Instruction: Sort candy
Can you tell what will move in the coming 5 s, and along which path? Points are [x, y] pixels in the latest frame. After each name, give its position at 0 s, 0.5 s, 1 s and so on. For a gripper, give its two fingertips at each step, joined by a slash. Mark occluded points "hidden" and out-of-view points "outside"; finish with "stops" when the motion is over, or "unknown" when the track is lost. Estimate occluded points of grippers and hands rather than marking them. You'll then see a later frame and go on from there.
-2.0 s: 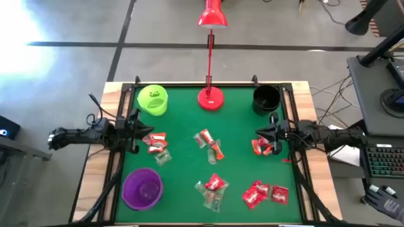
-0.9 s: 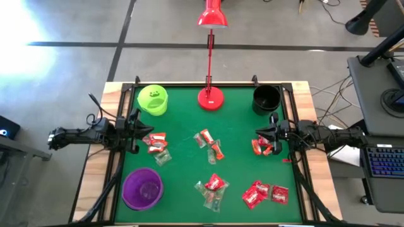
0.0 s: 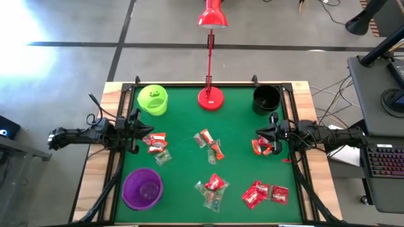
robot's right gripper: [254, 133]/[254, 133] [254, 133]/[254, 133] [254, 133]/[254, 132] [254, 130]/[254, 130] [254, 130]/[254, 129] [254, 130]/[254, 129] [254, 130]/[254, 129] [254, 128]/[254, 127] [255, 123]/[255, 122] stops

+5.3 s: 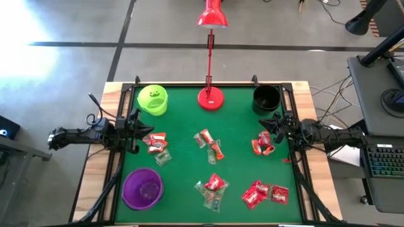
robot's left gripper: [154, 128]/[154, 128] [154, 127]/[154, 127] [153, 122]/[153, 122] [153, 120]/[153, 120] [155, 120]/[155, 120] [154, 119]/[154, 119] [153, 119]/[153, 119] [152, 118]/[152, 118] [151, 108]/[151, 108] [150, 102]/[150, 103] [159, 99]/[159, 101]

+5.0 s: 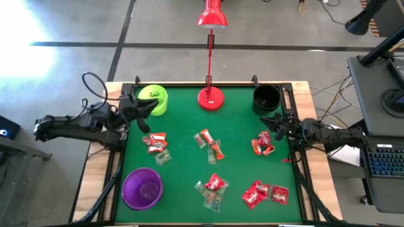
robot's left gripper: [159, 99]/[159, 101] [151, 84]/[154, 87] [165, 86]/[169, 89] [165, 97]/[168, 103] [166, 120]/[168, 125] [182, 128]/[183, 133] [194, 123]/[195, 129] [194, 118]/[195, 124] [183, 110]/[185, 116] [182, 115]/[184, 123] [193, 123]/[192, 131]
robot's right gripper: [257, 120]/[257, 119] [266, 116]/[265, 112] [267, 112]/[268, 107] [260, 108]/[262, 102] [253, 109]/[255, 104] stops

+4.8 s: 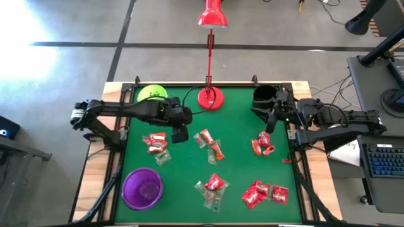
red candy in clear wrapper: [200, 140] [200, 140] [200, 140] [200, 140] [200, 140] [200, 139] [201, 139] [196, 129] [188, 116] [168, 99] hidden
robot's left gripper: [184, 117]/[185, 125] [199, 128]/[197, 135] [200, 132]/[198, 139] [201, 136]/[198, 143] [201, 138]/[198, 144] [200, 140]/[199, 144] [199, 141]/[199, 141] [198, 134]/[198, 134] [182, 111]/[182, 111] [163, 93]/[163, 93] [154, 95]/[154, 96]

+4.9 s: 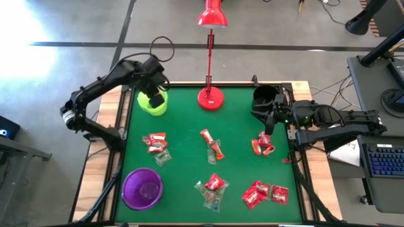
robot's left gripper: [155, 93]/[155, 94] [153, 94]/[155, 97] [159, 92]/[160, 96] [160, 91]/[161, 95] [162, 92]/[163, 95] stops
robot's right gripper: [250, 112]/[252, 108] [250, 112]/[252, 108] [250, 116]/[253, 112] [252, 120]/[256, 117] [257, 124]/[263, 122] [263, 135]/[270, 133] [262, 138]/[269, 137] [260, 140]/[267, 138] [263, 142]/[269, 140] [266, 141]/[266, 140] [258, 133]/[259, 133]

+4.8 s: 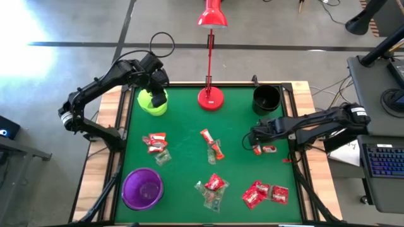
red candy packet: hidden [256, 115] [260, 112] [263, 109] [267, 105] hidden hidden hidden hidden hidden hidden
robot's left gripper: [164, 90]/[165, 94] [163, 91]/[164, 94] [163, 91]/[164, 94] [163, 91]/[164, 94] [166, 95]/[167, 98] [173, 108]/[174, 114] [186, 119]/[185, 125] [197, 124]/[195, 129] [206, 125]/[203, 130] [206, 129]/[203, 134] [209, 133]/[206, 138]
robot's right gripper: [261, 138]/[261, 138] [254, 119]/[254, 119] [263, 94]/[263, 94] [270, 93]/[274, 92] [266, 92]/[271, 90] [260, 99]/[265, 97] [255, 108]/[259, 106] [253, 116]/[257, 114] stops

